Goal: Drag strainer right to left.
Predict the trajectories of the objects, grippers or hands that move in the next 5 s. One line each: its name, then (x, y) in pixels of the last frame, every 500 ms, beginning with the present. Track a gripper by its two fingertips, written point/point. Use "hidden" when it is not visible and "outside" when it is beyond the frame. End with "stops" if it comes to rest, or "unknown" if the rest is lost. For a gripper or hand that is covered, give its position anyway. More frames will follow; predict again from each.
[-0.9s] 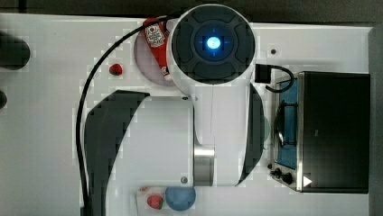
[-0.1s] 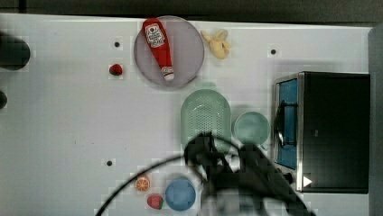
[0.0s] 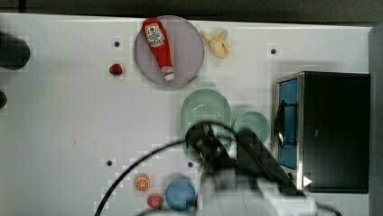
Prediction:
green oval strainer: (206, 127) (206, 127) (206, 127) (205, 127) (200, 128) (187, 127) (165, 127) (151, 126) (138, 122) (124, 120) (106, 120)
gripper: (234, 167)/(207, 131) (211, 163)/(200, 136) (201, 141)/(197, 115) (193, 145)/(190, 120) (183, 146)/(181, 122) (167, 144)/(166, 120) (152, 146)/(151, 122) (133, 143)/(132, 120) (121, 141)/(120, 117) (106, 137)/(106, 114) (87, 136)/(88, 112)

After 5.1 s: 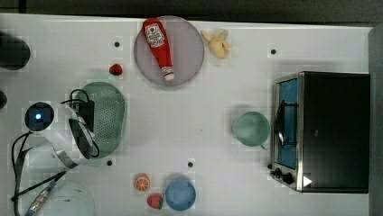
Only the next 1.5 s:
green oval strainer: (101, 120) (95, 120) (92, 119) (92, 119)
gripper: (85, 138)/(86, 114) (76, 136)/(77, 113) (78, 143)/(78, 119) (94, 141)/(86, 112)

